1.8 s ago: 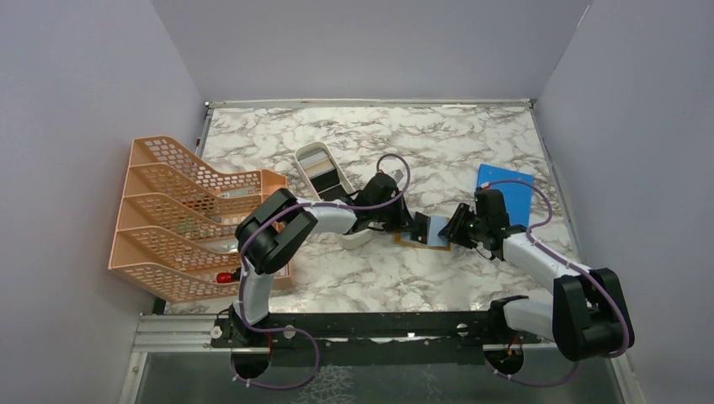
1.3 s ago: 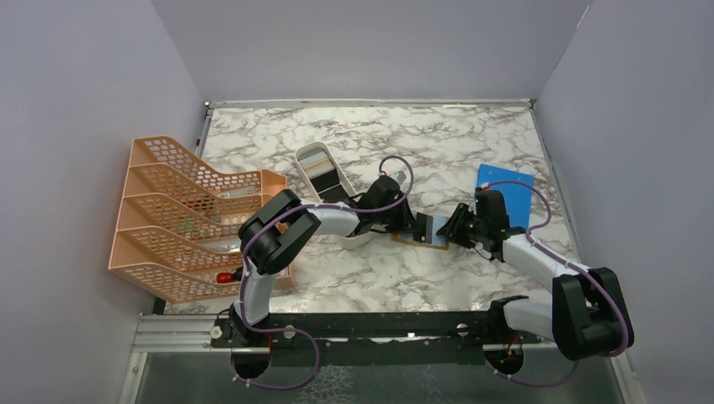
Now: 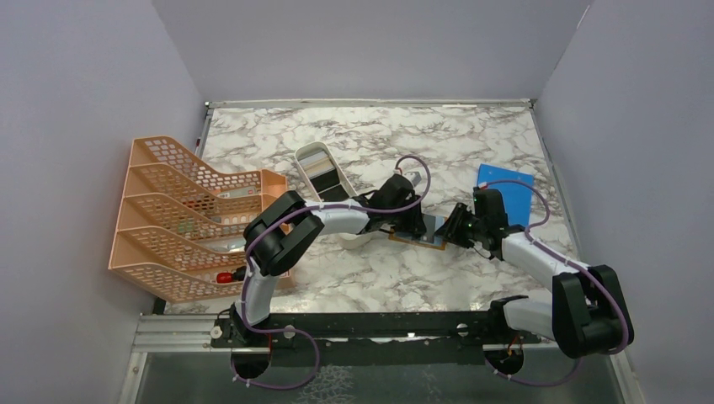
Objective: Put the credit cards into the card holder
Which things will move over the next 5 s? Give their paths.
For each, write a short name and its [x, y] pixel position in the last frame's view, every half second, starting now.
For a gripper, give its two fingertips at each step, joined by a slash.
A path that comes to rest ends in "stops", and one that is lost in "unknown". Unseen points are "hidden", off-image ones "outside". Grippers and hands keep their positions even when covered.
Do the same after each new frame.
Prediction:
robot's left gripper: [419, 229]/[425, 229] [419, 226]/[426, 227] [423, 227]/[429, 228] [429, 226]/[436, 227] [427, 223]/[432, 225] [411, 218]/[411, 218] stops
robot's right gripper: [437, 232]/[446, 237] [446, 226]/[455, 230] [446, 229]/[454, 233] [448, 229]/[456, 233] [450, 220]/[459, 224] [437, 222]/[446, 226] [436, 223]/[446, 227] [433, 223]/[442, 227] [426, 224]/[435, 228] [430, 222]/[441, 226] [420, 223]/[428, 227]

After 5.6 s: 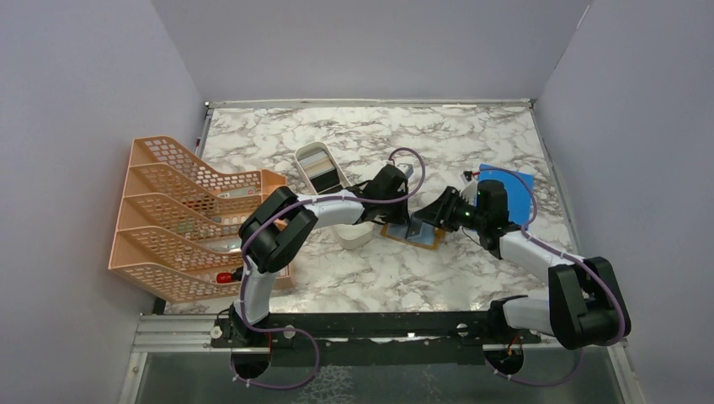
orange card holder with clear sleeves: [414, 231] [413, 230] [413, 230] [414, 230] [419, 231] [427, 232] stops
robot's left gripper: [409, 220]/[409, 220] [404, 213]/[405, 214] [394, 213]/[396, 213] [394, 215]/[396, 216] [399, 219]/[400, 219] [407, 226]/[408, 227] [403, 204]/[405, 204] [356, 162]/[370, 170] [317, 154]/[333, 168] [313, 161]/[329, 176] [314, 166]/[323, 175]
robot's right gripper: [416, 213]/[422, 218] [416, 214]/[424, 219] [424, 224]/[433, 230] [424, 224]/[433, 230] [420, 221]/[429, 227] [415, 213]/[422, 218] [418, 218]/[426, 222] [422, 221]/[430, 224] stops

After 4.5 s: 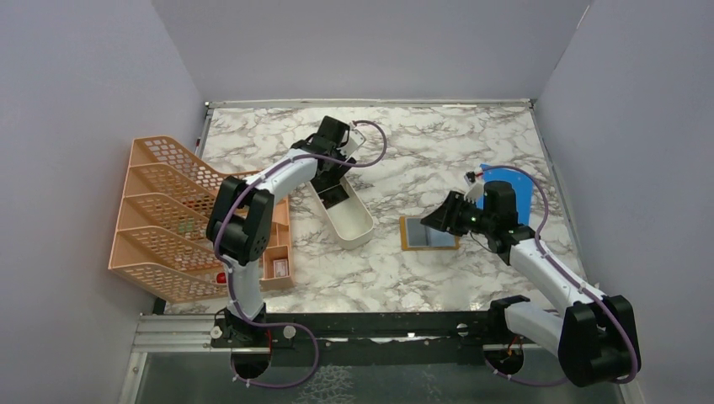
robot's left gripper: [314, 161]/[329, 177] [314, 166]/[323, 176] [317, 166]/[322, 172] [320, 163]/[327, 172] [315, 164]/[325, 177] [319, 166]/[321, 170] [319, 166]/[321, 169] [321, 167]/[322, 169] [324, 171]/[324, 171] [338, 159]/[338, 159] [373, 188]/[373, 188]
robot's right gripper: [423, 220]/[431, 223] [423, 217]/[431, 219] [422, 218]/[431, 221] [421, 218]/[430, 221] [421, 217]/[430, 220] [421, 216]/[429, 219] [420, 216]/[429, 219] [419, 216]/[427, 219] [418, 216]/[426, 219] [416, 214]/[423, 216] [426, 201]/[436, 203]

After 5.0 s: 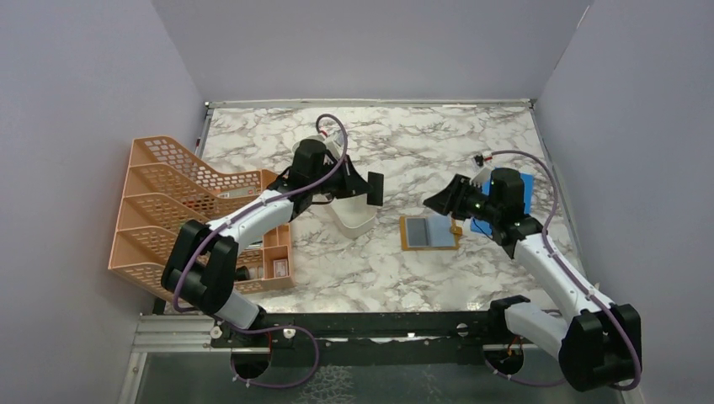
black credit card: [375, 189] [390, 202] [405, 216] [418, 228] stops
robot's left gripper: [373, 188]/[373, 188] [410, 202]/[410, 202] [414, 221]/[414, 221] [417, 225]/[417, 225] [418, 226]/[418, 226] [425, 225]/[425, 225] [422, 227]/[422, 227] stops
robot's right gripper: [425, 201]/[435, 204] [442, 213]/[457, 219] [442, 226]/[454, 232] stops

